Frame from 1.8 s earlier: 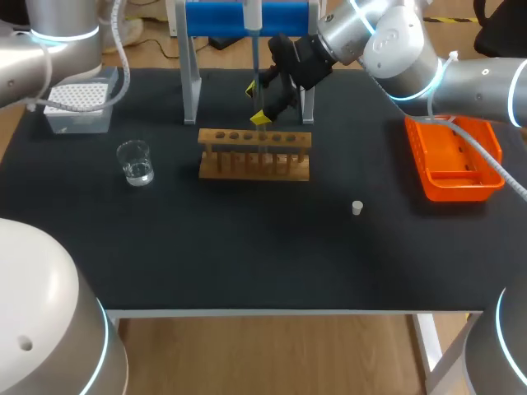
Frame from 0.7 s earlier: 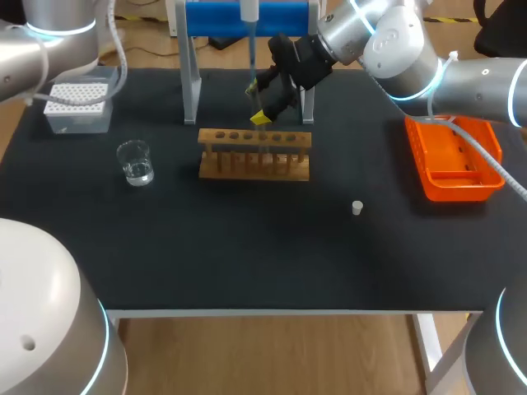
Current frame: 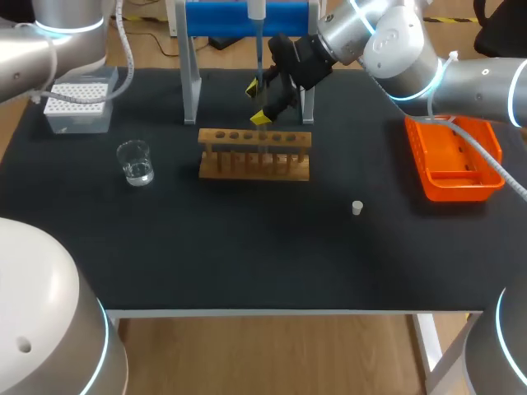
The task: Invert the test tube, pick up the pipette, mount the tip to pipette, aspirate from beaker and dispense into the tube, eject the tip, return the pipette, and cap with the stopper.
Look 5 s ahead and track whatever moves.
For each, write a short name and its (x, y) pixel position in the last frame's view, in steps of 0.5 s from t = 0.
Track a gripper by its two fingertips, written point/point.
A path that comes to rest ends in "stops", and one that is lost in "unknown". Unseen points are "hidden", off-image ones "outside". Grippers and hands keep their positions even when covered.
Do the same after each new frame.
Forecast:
white pipette with blue tip: (257, 3) (252, 6) (254, 8) (256, 11) (258, 14) (258, 17) (259, 17) (260, 19) (261, 21) (262, 24) (261, 26)
robot's left gripper: outside outside outside outside outside outside outside outside outside outside/(271, 0) outside/(271, 3)

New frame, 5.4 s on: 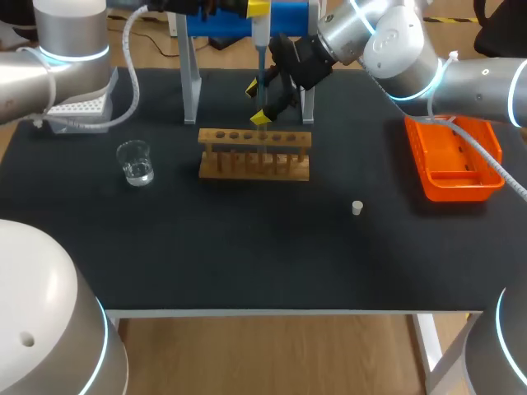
robot's right gripper: (250, 122)/(246, 98) (250, 122)/(246, 98) (250, 122)/(246, 98) (250, 122)/(246, 98) (250, 122)/(246, 98) (250, 122)/(246, 98) (250, 122)/(246, 98) (250, 122)/(246, 98) (250, 122)/(246, 98) (259, 116)/(255, 91) (291, 105)/(291, 79)

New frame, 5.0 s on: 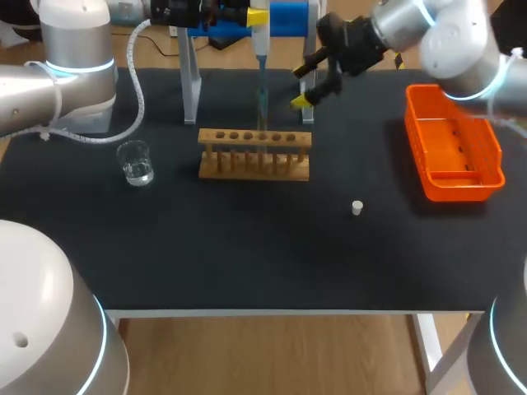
robot's right gripper: (291, 105)/(291, 79) (319, 82)/(322, 53) (319, 75)/(322, 46) (326, 26)/outside outside outside outside outside outside outside outside

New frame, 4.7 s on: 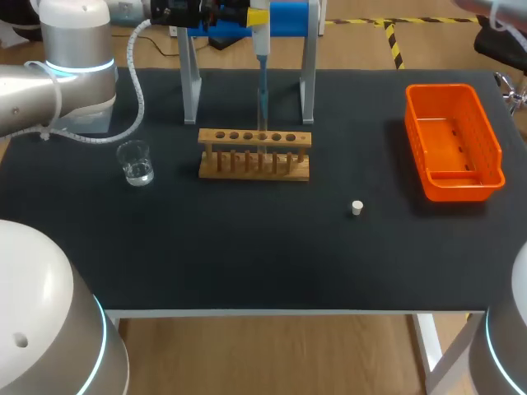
robot's right gripper: outside outside outside outside outside outside (301, 31)/(304, 2) (306, 104)/(304, 74) (281, 131)/(278, 103) (258, 129)/(257, 102) (251, 133)/(253, 107)

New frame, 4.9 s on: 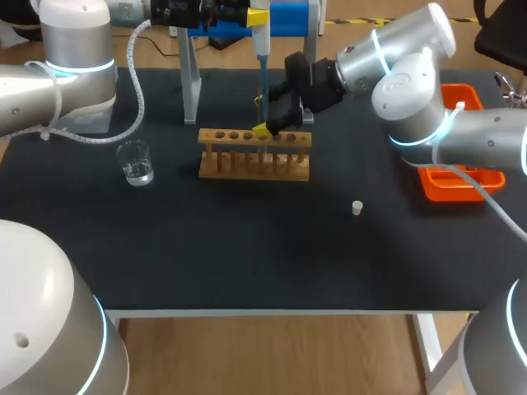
white pipette with blue tip: (261, 38) (261, 38) (261, 37) (262, 36) (262, 30) (263, 26) (264, 23) (265, 18) (266, 12) (265, 5) (250, 1)
robot's left gripper: (270, 7)/(269, 13) (270, 7)/(269, 13) (270, 7)/(269, 13) (270, 7)/(269, 13) outside/(272, 5) outside outside outside outside outside outside

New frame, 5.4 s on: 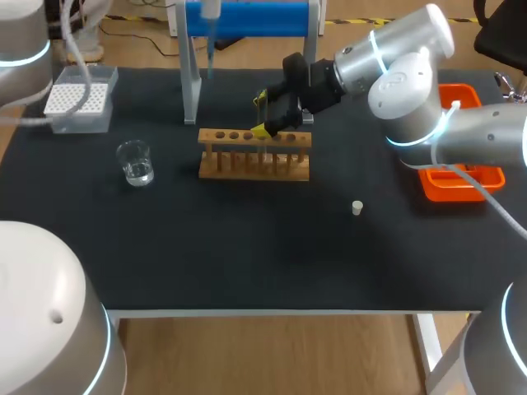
white pipette with blue tip: (211, 3) (212, 68) (242, 101) (246, 109) stops
robot's left gripper: outside (220, 40)/(221, 49) (249, 69)/(251, 79) (255, 80)/(257, 90) stops
robot's right gripper: (251, 133)/(253, 107) (251, 133)/(253, 107) (251, 133)/(253, 107) (251, 133)/(253, 107) (251, 133)/(253, 107) (251, 133)/(253, 107) (263, 126)/(265, 99) (300, 135)/(297, 104) (319, 149)/(310, 115) (301, 144)/(291, 113) (277, 144)/(269, 110)

